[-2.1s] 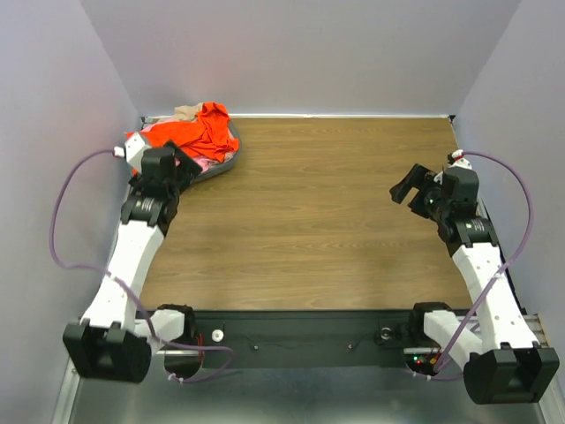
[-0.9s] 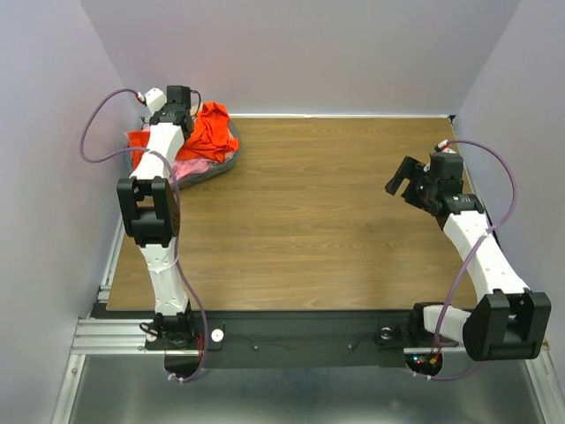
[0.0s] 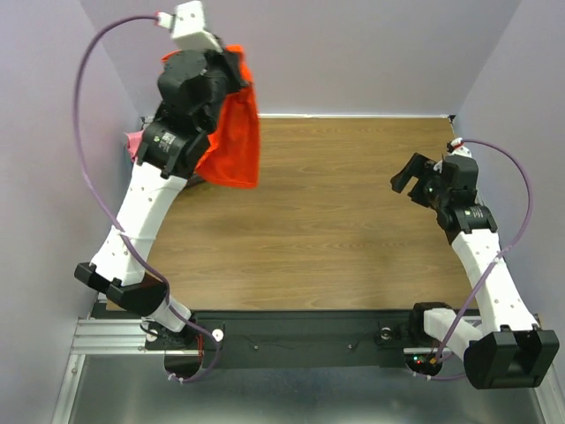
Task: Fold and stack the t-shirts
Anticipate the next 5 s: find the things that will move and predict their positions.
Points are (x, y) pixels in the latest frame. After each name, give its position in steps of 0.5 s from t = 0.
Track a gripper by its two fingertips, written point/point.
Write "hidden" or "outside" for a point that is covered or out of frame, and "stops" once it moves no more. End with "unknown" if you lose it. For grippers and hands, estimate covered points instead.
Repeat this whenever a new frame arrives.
orange t-shirt: (221, 122) (358, 150) (336, 223) (336, 223) (336, 223) (336, 223) (319, 223) (314, 225) (315, 219) (319, 186) (339, 185)
robot's left gripper: (234, 54)/(234, 54) (277, 105)/(298, 104) (231, 205)/(260, 195) (290, 146)/(318, 145) (301, 161)/(326, 164) (313, 162)/(314, 162) (259, 179)/(259, 179) (257, 192)/(257, 192) (254, 192)/(255, 192) (233, 163)/(233, 163) (145, 144)/(146, 144)
robot's right gripper: (391, 178)/(417, 190) (424, 178)/(451, 196) (400, 204)/(426, 219) (387, 241)/(410, 260) (384, 246)/(406, 264) (384, 244)/(406, 262) (385, 242)/(406, 258) (383, 218)/(402, 232) (387, 221)/(388, 222) (424, 155)/(424, 155) (516, 121)/(516, 121)

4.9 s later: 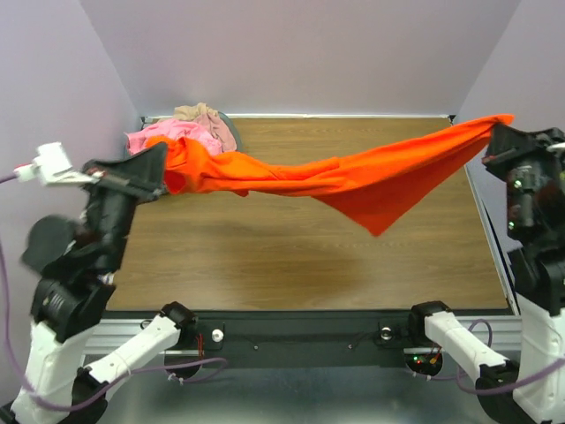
orange t-shirt: (346, 173) (318, 216) (321, 228) (322, 227) (325, 223) (327, 213) (328, 204) (329, 198) stops
robot's left gripper: (169, 140)/(170, 140) (193, 129)/(193, 129) (230, 171)/(256, 157) (239, 233)/(266, 222) (252, 224)/(276, 213) (256, 199)/(280, 190) (249, 250)/(275, 240) (259, 266)/(279, 259) (268, 266)/(268, 266) (260, 264)/(260, 264) (259, 264)/(259, 264)
robot's right gripper: (499, 120)/(499, 120) (487, 127)/(487, 127) (415, 164)/(441, 177) (387, 214)/(412, 229) (380, 215)/(404, 230) (381, 192)/(404, 207) (395, 213)/(418, 231) (398, 217)/(422, 235) (406, 220)/(430, 240) (406, 234)/(427, 254) (411, 245)/(416, 250)

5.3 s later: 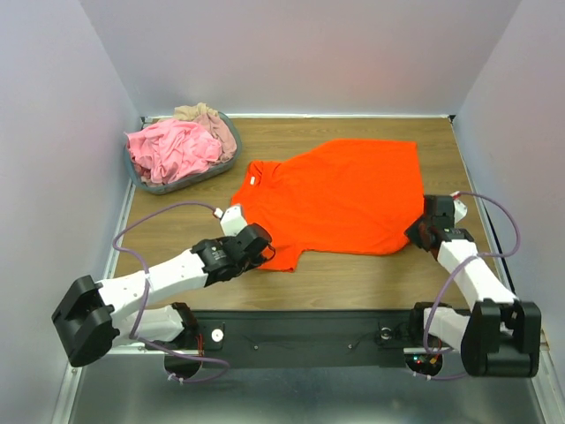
orange t-shirt: (332, 201) (331, 196) (331, 198) (335, 225) (333, 233) (326, 222) (324, 207) (306, 164) (320, 220) (325, 220) (329, 212)
robot's left gripper: (259, 254)/(259, 254) (240, 187)/(240, 187) (176, 142)/(176, 142) (169, 124)/(169, 124) (258, 139)/(258, 139) (275, 130)/(275, 130) (263, 126)/(263, 126) (165, 123)/(165, 123) (126, 138)/(126, 138) (258, 116)/(258, 116) (283, 124)/(283, 124)
robot's right gripper: (411, 234)/(411, 234) (446, 164)/(446, 164) (515, 135)/(515, 135) (514, 145)/(514, 145) (426, 182)/(426, 182) (409, 161)/(409, 161) (422, 150)/(422, 150) (487, 125)/(487, 125) (509, 139)/(509, 139) (432, 163)/(432, 163) (410, 161)/(410, 161)

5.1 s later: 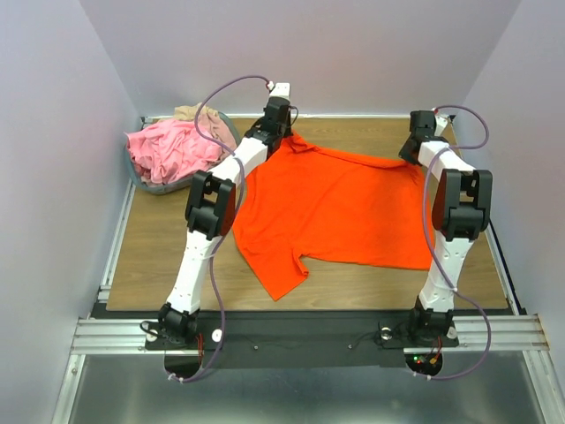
robot's left gripper: (283, 123)/(283, 123) (272, 145)/(272, 145) (267, 156)/(267, 156) (263, 195)/(269, 192) (254, 186)/(281, 175) (257, 174)/(282, 167) (256, 160)/(279, 153) (256, 155)/(281, 148) (276, 184)/(306, 180) (269, 286)/(296, 281) (286, 280)/(286, 280)
robot's right gripper: (410, 158)/(410, 158) (416, 153)/(416, 153) (420, 157)/(420, 157) (419, 175)/(420, 176) (405, 162)/(431, 174) (389, 171)/(413, 181) (389, 159)/(413, 169) (392, 152)/(417, 160) (408, 177)/(434, 194) (403, 214)/(427, 232) (405, 215)/(429, 234)

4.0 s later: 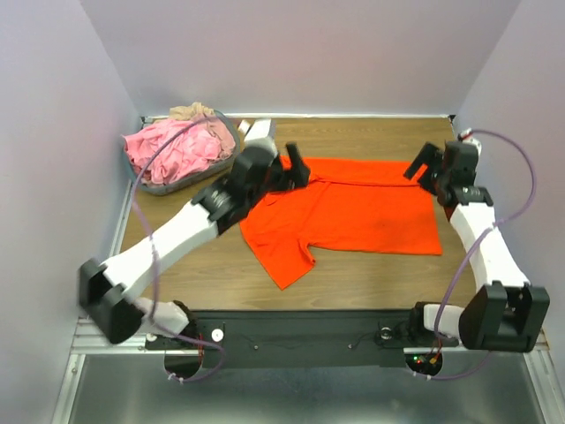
orange t-shirt: (328, 208) (328, 208) (328, 208) (328, 207) (328, 207) (328, 207) (329, 205) (329, 204) (330, 203) (331, 198) (331, 191)
robot's left gripper: (277, 175)/(307, 171) (269, 285)/(296, 280) (285, 280)/(288, 280) (274, 271)/(274, 271) (282, 266)/(282, 266) (281, 258)/(281, 258) (282, 250)/(282, 250) (282, 251)/(282, 251) (282, 240)/(282, 240) (284, 210)/(284, 210) (279, 169)/(279, 169)
robot's right gripper: (409, 170)/(435, 185) (403, 213)/(427, 231) (405, 215)/(429, 234) (415, 229)/(435, 254) (410, 247)/(424, 268) (417, 253)/(423, 262) (411, 244)/(421, 256) (408, 240)/(419, 252) (411, 237)/(411, 237) (408, 217)/(408, 217) (406, 193)/(407, 193)

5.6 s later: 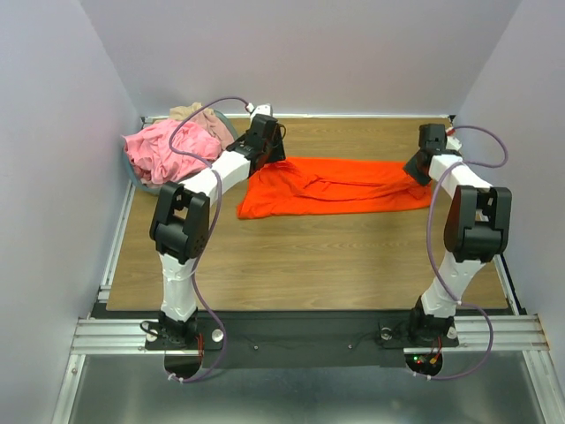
orange t-shirt: (331, 185) (331, 185) (331, 185) (331, 185) (335, 185) (335, 185) (335, 185) (337, 185) (343, 193) (313, 229) (314, 232)
robot's left gripper: (265, 155)/(283, 152) (260, 166)/(284, 161) (264, 181)/(287, 174) (262, 190)/(285, 183) (260, 191)/(283, 184) (260, 190)/(283, 183) (260, 188)/(283, 182) (267, 177)/(289, 171) (290, 151)/(313, 144) (314, 152)/(335, 142) (318, 152)/(337, 140)
robot's right gripper: (411, 172)/(420, 180) (415, 180)/(430, 189) (414, 191)/(422, 194) (424, 195)/(424, 195) (437, 199)/(437, 199) (428, 185)/(447, 190) (417, 177)/(444, 187) (390, 173)/(413, 185) (357, 221)/(381, 233) (284, 308)/(306, 301) (285, 315)/(306, 304)

